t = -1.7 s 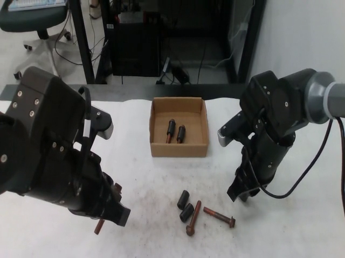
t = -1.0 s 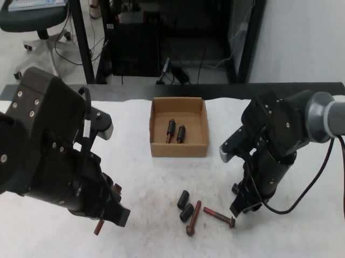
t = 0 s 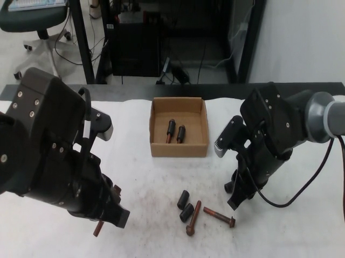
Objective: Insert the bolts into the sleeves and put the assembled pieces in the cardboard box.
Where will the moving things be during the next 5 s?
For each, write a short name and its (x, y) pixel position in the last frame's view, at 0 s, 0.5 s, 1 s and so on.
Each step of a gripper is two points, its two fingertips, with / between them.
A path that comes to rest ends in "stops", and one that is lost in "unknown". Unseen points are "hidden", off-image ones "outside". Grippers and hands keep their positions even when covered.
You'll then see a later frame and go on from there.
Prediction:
rusty bolt: (107, 211) (105, 215) (104, 218) (104, 218) (104, 218) (101, 224) (100, 226) (101, 222) stops
black sleeve: (233, 186) (232, 187) (229, 187) (228, 187) (228, 188) (229, 189) (228, 193) (225, 200) (222, 204) (220, 206) (222, 209)
rusty bolt: (220, 217) (220, 217) (220, 217) (220, 217) (220, 217) (220, 217) (219, 218) (218, 222) (209, 232) stops
left gripper: (115, 203)/(107, 198) (114, 207)/(106, 202) (113, 210)/(105, 205) (113, 210)/(105, 205) (113, 210)/(105, 205) (111, 216)/(103, 211) (110, 218)/(102, 214) (111, 215)/(103, 210) stops
right gripper: (243, 198)/(235, 176) (239, 198)/(236, 177) (236, 197)/(234, 178) (232, 193)/(230, 181) (227, 193)/(229, 181) (229, 197)/(228, 183) (230, 202)/(226, 188) (229, 212)/(224, 195) (226, 228)/(220, 201) (224, 228)/(218, 204) (222, 220)/(220, 205)

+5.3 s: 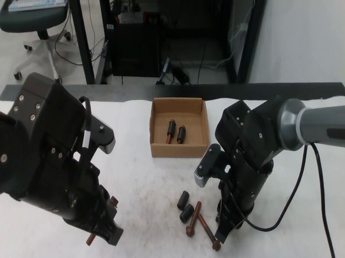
rusty bolt: (102, 221) (138, 129) (169, 74) (193, 87) (208, 108) (207, 113) (207, 112) (206, 119) (209, 115) (211, 111) (211, 118)
black sleeve: (222, 209) (213, 152) (210, 136) (208, 160) (202, 152) (203, 147) (202, 155) (202, 156) (209, 150) (216, 145) (216, 148)
left gripper: (112, 213)/(103, 209) (146, 121)/(139, 115) (176, 64)/(170, 58) (200, 76)/(195, 70) (215, 97)/(210, 90) (214, 102)/(210, 96) (214, 102)/(209, 95) (214, 111)/(210, 103) (215, 109)/(211, 101) (215, 106)/(211, 98) (215, 112)/(210, 103)
right gripper: (222, 220)/(220, 206) (210, 163)/(211, 151) (205, 147)/(207, 136) (203, 171)/(205, 159) (197, 164)/(199, 152) (197, 162)/(201, 148) (196, 169)/(199, 155) (197, 170)/(200, 156) (205, 164)/(207, 150) (212, 159)/(215, 145) (213, 162)/(215, 148)

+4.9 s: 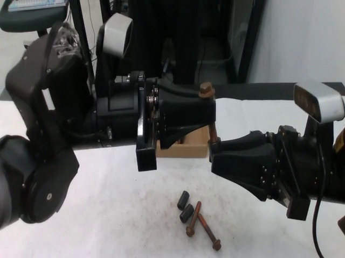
rusty bolt: (211, 117) (214, 123) (217, 130) (220, 138) (223, 150) (217, 119) (208, 77) (191, 114) (189, 121) (190, 120) (196, 138)
black sleeve: (216, 149) (217, 144) (219, 139) (220, 137) (222, 141) (215, 110) (206, 71) (189, 109) (187, 116) (188, 116) (197, 136)
left gripper: (215, 111)/(210, 103) (216, 117)/(208, 104) (217, 122)/(206, 105) (208, 113)/(197, 96) (183, 83)/(177, 72) (152, 112)/(146, 104) (119, 155)/(112, 150) (105, 172)/(94, 166) (105, 175)/(93, 169) (106, 175)/(94, 170) (105, 180)/(93, 174)
right gripper: (212, 163)/(215, 149) (214, 159)/(217, 144) (215, 154)/(218, 139) (216, 152)/(219, 136) (218, 154)/(220, 139) (211, 120)/(213, 108) (202, 76)/(204, 69) (187, 114)/(188, 106) (185, 121)/(186, 112) (187, 122)/(186, 111) (189, 121)/(188, 105)

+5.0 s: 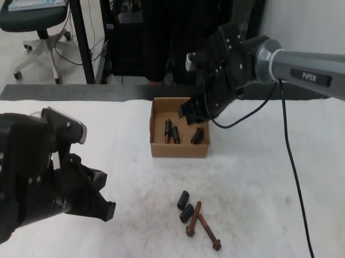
left gripper: (105, 180)/(93, 174) (113, 167)/(106, 162) (112, 169)/(108, 164) (128, 173)/(123, 168) (184, 200)/(181, 192) (200, 231)/(218, 225) (206, 235)/(223, 229) (208, 234)/(221, 226) (210, 232)/(218, 224) (213, 240)/(220, 226) (217, 248)/(223, 228)
right gripper: (189, 121)/(188, 105) (198, 164)/(202, 148) (192, 191)/(200, 178) (223, 198)/(231, 185) (284, 153)/(291, 146) (313, 174)/(317, 167) (317, 185)/(319, 177) (314, 194)/(316, 185) (312, 202)/(312, 193) stops

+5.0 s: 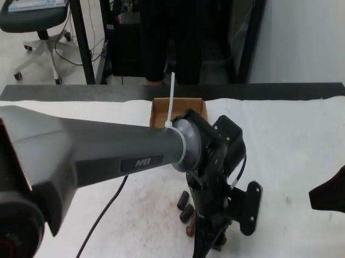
rusty bolt: (212, 230) (208, 227) (205, 225) (203, 224) (209, 231) (218, 244) (220, 252) (220, 252) hidden hidden hidden
rusty bolt: (194, 219) (191, 216) (188, 214) stops
left gripper: (217, 248)/(223, 228) (212, 242)/(218, 225) (208, 236)/(213, 223) (206, 232)/(210, 222) (212, 237)/(215, 228) (222, 250)/(224, 240) (226, 257)/(228, 248) (226, 257)/(228, 248) (217, 226)/(219, 217) (203, 173)/(203, 165) (188, 121)/(187, 112)
right gripper: (312, 204)/(312, 195) (312, 204)/(312, 195) (312, 204)/(312, 195) (312, 204)/(312, 195) (312, 205)/(312, 196) (313, 206)/(313, 198) (313, 206)/(313, 198) (313, 208)/(313, 199) (313, 205)/(313, 197) (312, 200)/(312, 192) (312, 195)/(312, 187)

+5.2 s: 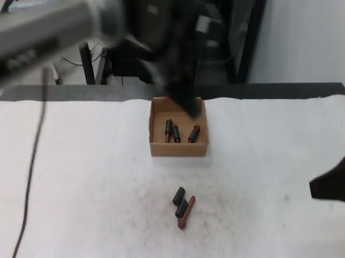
rusty bolt: hidden (118, 144) (99, 165) (89, 195) (87, 214) (90, 217) (90, 216) (91, 214) (91, 213) (99, 215) (112, 130)
black sleeve: (179, 196) (179, 196) (179, 196) (179, 196) (179, 196) (178, 196) hidden hidden hidden (196, 185) (173, 128)
left gripper: (183, 99)/(181, 91) (127, 138)/(120, 133) (108, 158)/(100, 153) (100, 188)/(92, 183) (98, 207)/(89, 202) (100, 209)/(92, 204) (101, 208)/(93, 203) (101, 207)/(93, 202) (101, 205)/(93, 200) (109, 207)/(101, 202) (120, 122)/(113, 117)
right gripper: (312, 193)/(312, 185) (254, 156)/(254, 146) (196, 155)/(198, 140) (184, 200)/(177, 183) (186, 202)/(179, 187) (184, 203)/(175, 192) (185, 182)/(177, 172) (186, 161)/(179, 153) (187, 140)/(181, 133) (198, 182)/(191, 175) (172, 136)/(170, 128)

